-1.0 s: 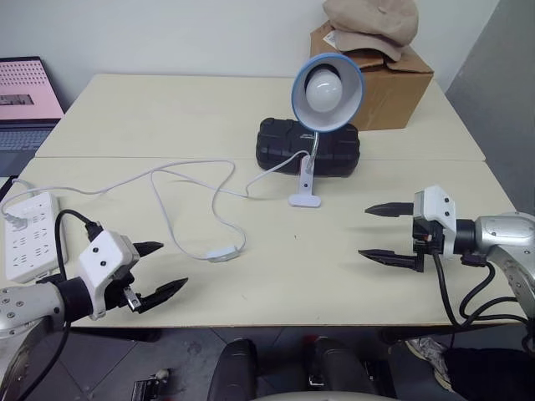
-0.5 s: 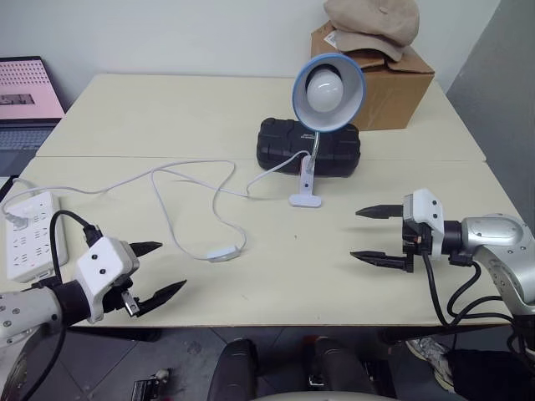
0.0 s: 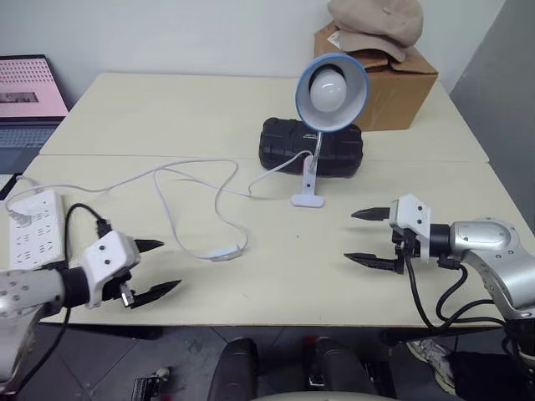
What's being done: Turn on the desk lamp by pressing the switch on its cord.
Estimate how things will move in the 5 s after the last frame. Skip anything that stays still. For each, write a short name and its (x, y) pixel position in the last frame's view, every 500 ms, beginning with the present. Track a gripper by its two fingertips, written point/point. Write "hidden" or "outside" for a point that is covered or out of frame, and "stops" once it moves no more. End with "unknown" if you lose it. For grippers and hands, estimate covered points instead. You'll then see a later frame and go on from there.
white inline cord switch: (223, 254) (223, 254) (223, 254) (236, 257) (264, 241) (275, 234) (282, 233) (282, 236) (281, 237) (282, 234) (268, 238)
left gripper: (165, 243)/(182, 280) (206, 240)/(214, 277) (214, 244)/(219, 270) (228, 254)/(231, 266) (258, 236)/(260, 246) (268, 230)/(270, 240) (275, 230)/(277, 240) (276, 231)/(277, 241) (276, 232)/(276, 242) (276, 230)/(277, 241) (262, 234)/(265, 242)
right gripper: (351, 216)/(343, 254) (336, 222)/(327, 262) (336, 225)/(326, 264) (336, 224)/(327, 263) (321, 205)/(312, 246) (283, 215)/(277, 255) (283, 216)/(278, 256) (282, 229)/(280, 241) (282, 232)/(281, 243) (280, 223)/(279, 253) (308, 211)/(302, 251)

